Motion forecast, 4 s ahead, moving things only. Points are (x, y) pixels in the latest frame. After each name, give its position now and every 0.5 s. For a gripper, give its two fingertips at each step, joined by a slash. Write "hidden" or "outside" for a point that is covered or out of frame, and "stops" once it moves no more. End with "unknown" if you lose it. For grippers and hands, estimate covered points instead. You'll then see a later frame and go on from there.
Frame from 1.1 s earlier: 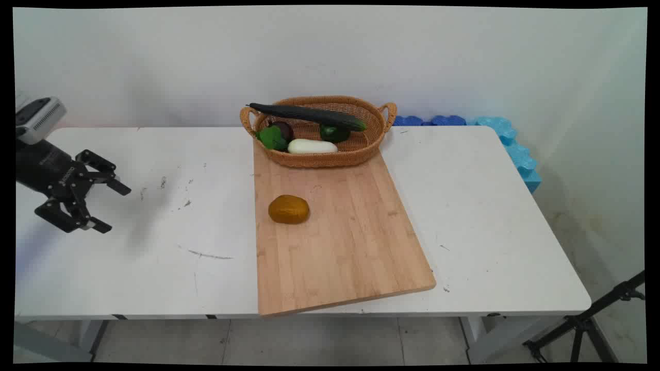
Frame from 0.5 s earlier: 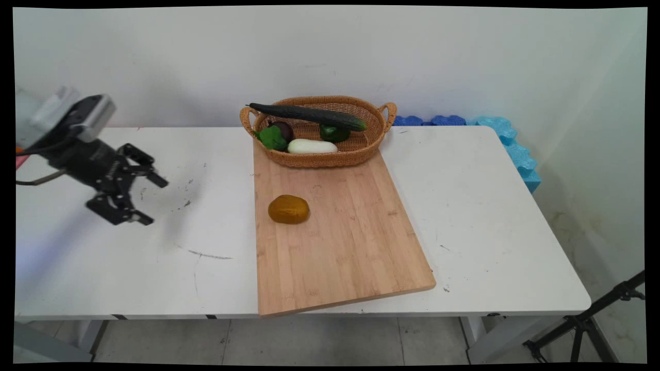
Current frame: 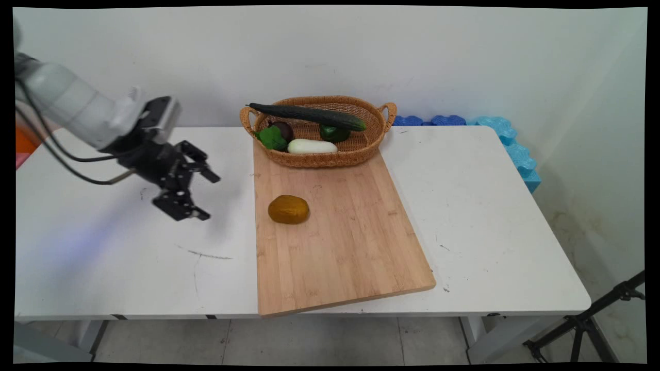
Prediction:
yellow-brown potato: (289, 209) (289, 209) (289, 209) (289, 209) (292, 207) (298, 198) (316, 160) (329, 132) (335, 126)
black robot gripper: (218, 180)/(207, 217) (254, 184)/(248, 220) (283, 188)/(280, 223) (294, 192)/(291, 225) (301, 200)/(299, 221) (306, 190)/(307, 212) (323, 155)/(327, 172) (334, 125)/(342, 140) (340, 120)/(348, 133)

